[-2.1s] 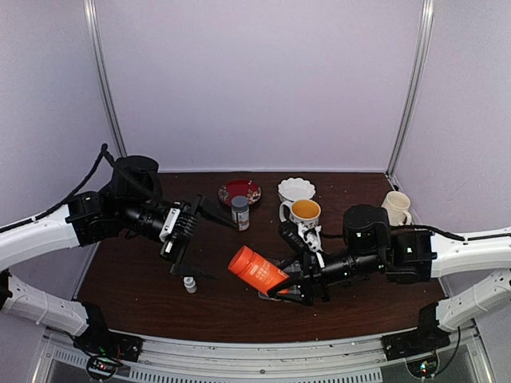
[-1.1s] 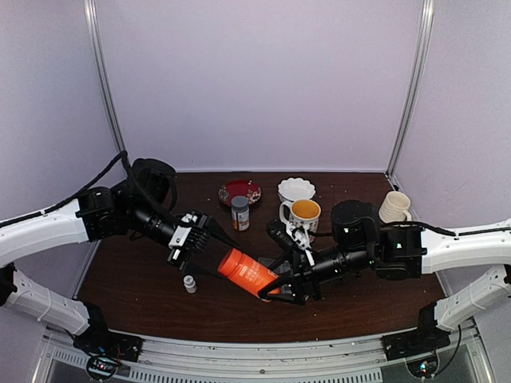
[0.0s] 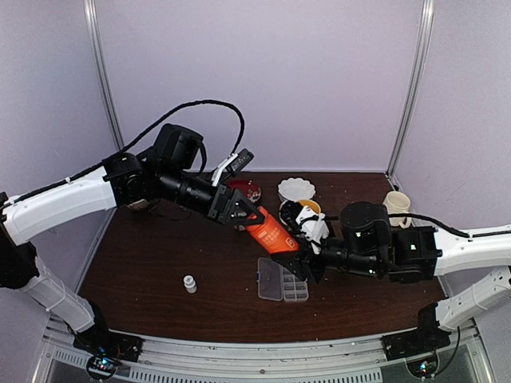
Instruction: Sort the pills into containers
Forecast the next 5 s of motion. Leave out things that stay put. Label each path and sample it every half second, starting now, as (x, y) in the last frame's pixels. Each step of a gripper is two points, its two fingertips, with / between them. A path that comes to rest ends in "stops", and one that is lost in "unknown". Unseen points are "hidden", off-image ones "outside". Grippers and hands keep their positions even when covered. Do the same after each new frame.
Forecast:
orange pill bottle: (273, 235) (274, 228) (272, 223) (271, 224) (279, 217) (299, 206) (314, 212) (329, 235) (324, 261) (318, 280) (316, 281)
orange bottle cap: (255, 218) (256, 214) (256, 208) (256, 209) (255, 208) (240, 200) (197, 191) (170, 198) (194, 218) (222, 243) (226, 261)
robot's left gripper: (254, 218)/(263, 220) (255, 216)/(265, 212) (255, 210)/(264, 205) (252, 207)/(262, 202) (253, 209)/(264, 199) (241, 206)/(252, 191) (188, 196)/(201, 187) (156, 196)/(169, 190) (196, 219)/(211, 220) (215, 240)/(230, 243) (219, 258)/(234, 264)
robot's right gripper: (273, 254)/(286, 235) (278, 246)/(292, 225) (278, 241)/(294, 221) (277, 240)/(294, 221) (278, 237)/(296, 220) (296, 226)/(315, 213) (311, 229)/(332, 217) (325, 253)/(342, 241) (321, 276)/(335, 266) (318, 294)/(330, 284) (316, 295)/(328, 285)

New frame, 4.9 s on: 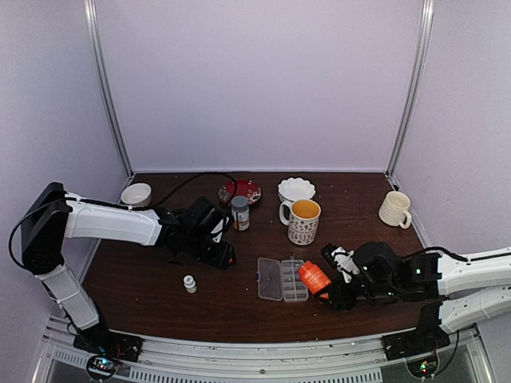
orange bottle cap: (227, 259) (224, 269) (224, 269) (224, 269) (224, 269) (224, 269) hidden (224, 269) hidden hidden hidden
clear plastic pill organizer: (283, 279) (283, 279) (283, 279) (283, 279) (283, 280) (278, 286) (275, 290) stops
robot's left gripper: (219, 256)/(234, 261) (215, 260)/(234, 267) (209, 254)/(237, 259) (250, 277)/(263, 276) (261, 272)/(268, 271) (262, 272)/(265, 272) (252, 279)/(260, 279) (253, 275)/(263, 275) stops
robot's right gripper: (316, 295)/(328, 285) (316, 295)/(328, 285) (315, 294)/(327, 284) (315, 294)/(327, 284) (315, 294)/(327, 284) (314, 299)/(326, 289) (312, 305)/(324, 295) (313, 296)/(326, 288) stops

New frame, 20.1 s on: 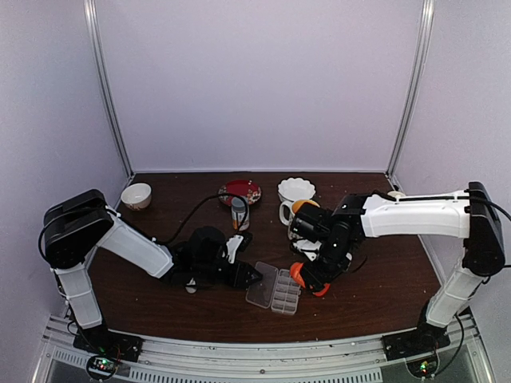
orange pill bottle: (309, 278) (309, 270) (303, 262) (301, 262) (298, 265) (297, 265) (301, 263) stops
robot's left gripper: (254, 275)/(262, 278) (252, 274)/(260, 277) (249, 250)/(258, 253) (251, 240)/(268, 242) (279, 250)/(294, 245) (286, 260)/(294, 255) (289, 256)/(296, 251) (289, 256)/(296, 249) (289, 256)/(297, 250) (289, 257)/(297, 250) (281, 259)/(294, 250)
robot's right gripper: (310, 289)/(324, 278) (312, 284)/(325, 273) (308, 277)/(316, 262) (306, 281)/(312, 262) (302, 283)/(307, 264) (301, 284)/(306, 265) (305, 281)/(314, 252) (309, 272)/(326, 240) (307, 279)/(318, 247) (304, 280)/(312, 255) (309, 280)/(315, 260)

